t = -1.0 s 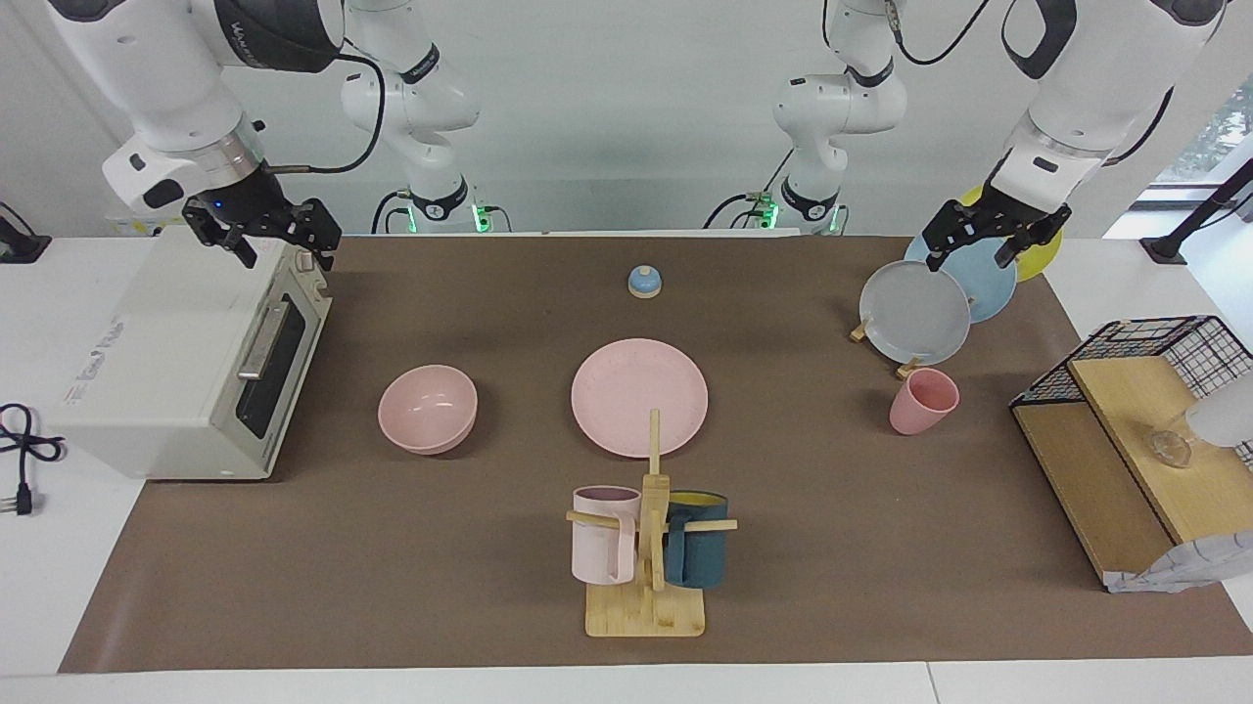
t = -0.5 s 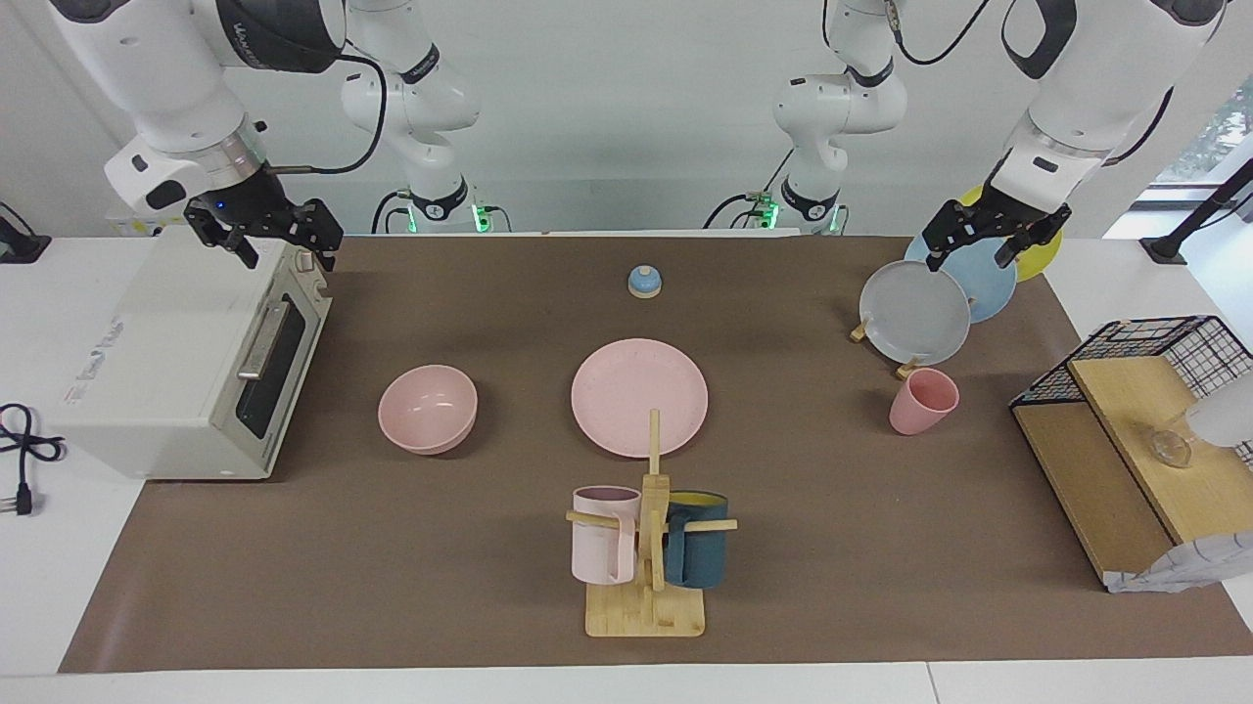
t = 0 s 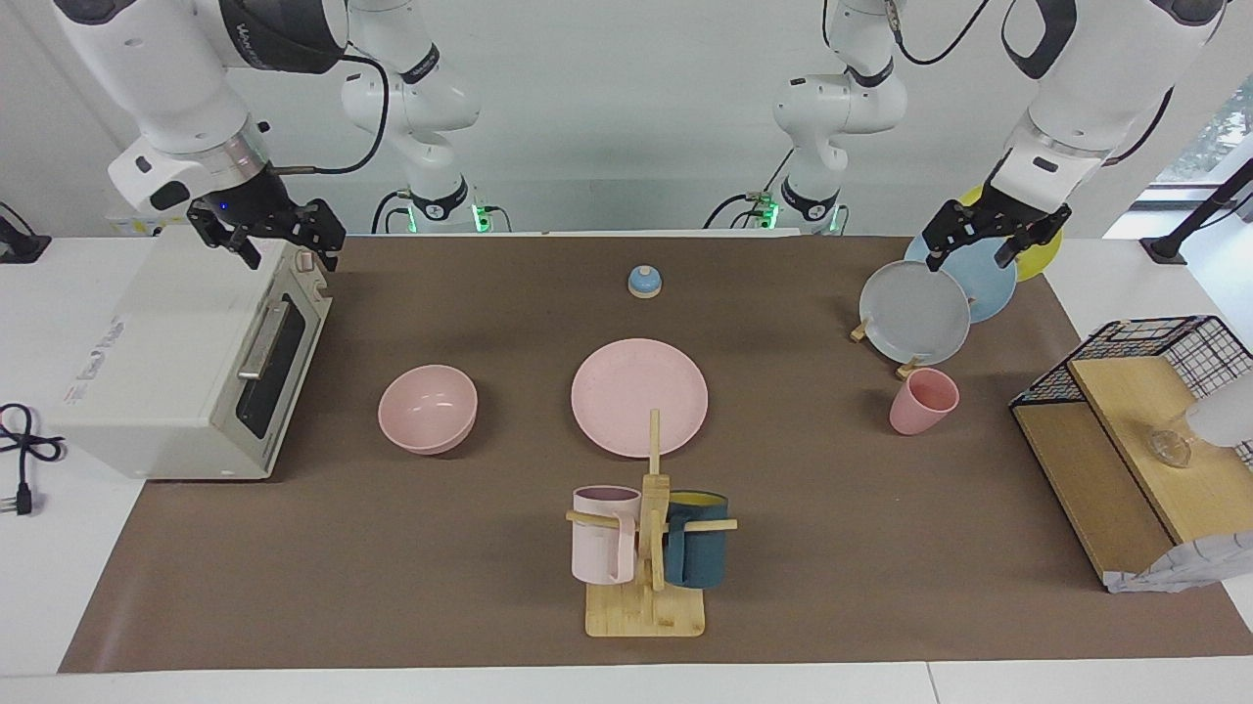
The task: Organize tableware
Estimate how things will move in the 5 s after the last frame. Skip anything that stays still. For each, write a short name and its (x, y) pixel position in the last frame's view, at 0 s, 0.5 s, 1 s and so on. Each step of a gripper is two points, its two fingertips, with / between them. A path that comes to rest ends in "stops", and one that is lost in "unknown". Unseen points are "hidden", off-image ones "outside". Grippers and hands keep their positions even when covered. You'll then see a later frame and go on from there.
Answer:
pink bowl: (427, 409) (427, 409) (427, 409) (427, 409) (428, 410) (466, 401) (577, 369) (626, 378) stops
robot's left gripper: (936, 267)/(1000, 263) (935, 267)/(999, 263) (932, 267)/(996, 263) (932, 267)/(996, 263) (932, 267)/(996, 263) (933, 267)/(997, 263) (937, 285)/(999, 280) (897, 385)/(951, 379) (885, 394)/(936, 387) (882, 401)/(928, 395) (902, 402)/(905, 401)
robot's right gripper: (270, 266)/(341, 267) (370, 317)/(438, 311) (429, 403)/(489, 395) (454, 413)/(505, 408) (471, 413)/(490, 411) (499, 402)/(502, 401) (643, 365)/(646, 365) (669, 385)/(672, 385) (670, 389)/(673, 389) (674, 387)/(677, 387) (677, 380)/(683, 380)

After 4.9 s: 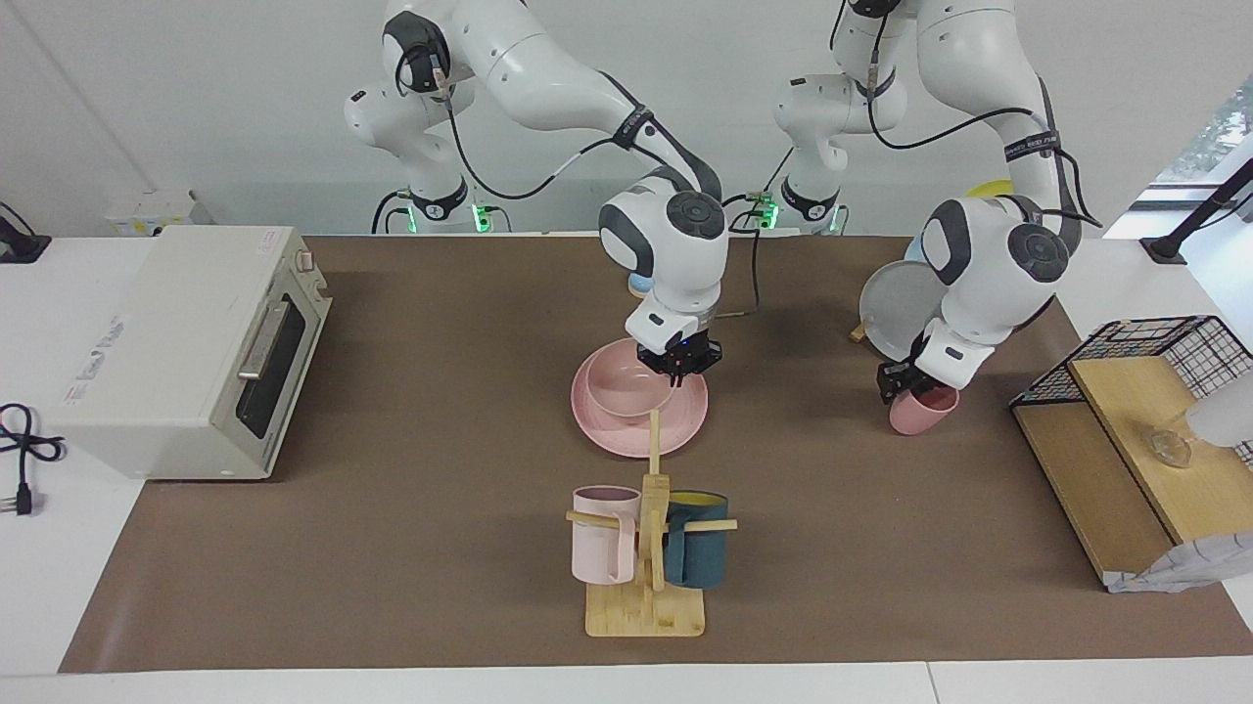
pink cup: (922, 403) (931, 399) (903, 344) (729, 323) (672, 344) (636, 366) stops
robot's left gripper: (893, 402)/(907, 401) (910, 399)/(913, 399) (883, 341)/(886, 340) (707, 327)/(710, 326) (615, 351)/(618, 350) (613, 371)/(615, 370) (617, 383)/(619, 382) (614, 385)/(630, 377) (645, 356)/(696, 336) (857, 301)/(914, 289) (932, 292)/(991, 286)
robot's right gripper: (675, 382)/(678, 382) (670, 379)/(697, 379) (530, 374)/(571, 377) (316, 293)/(388, 293) (287, 288)/(356, 287) (277, 289)/(342, 290) (262, 288)/(328, 290) (254, 290)/(320, 293) (244, 291)/(310, 294) (235, 290)/(300, 292) (235, 288)/(302, 289)

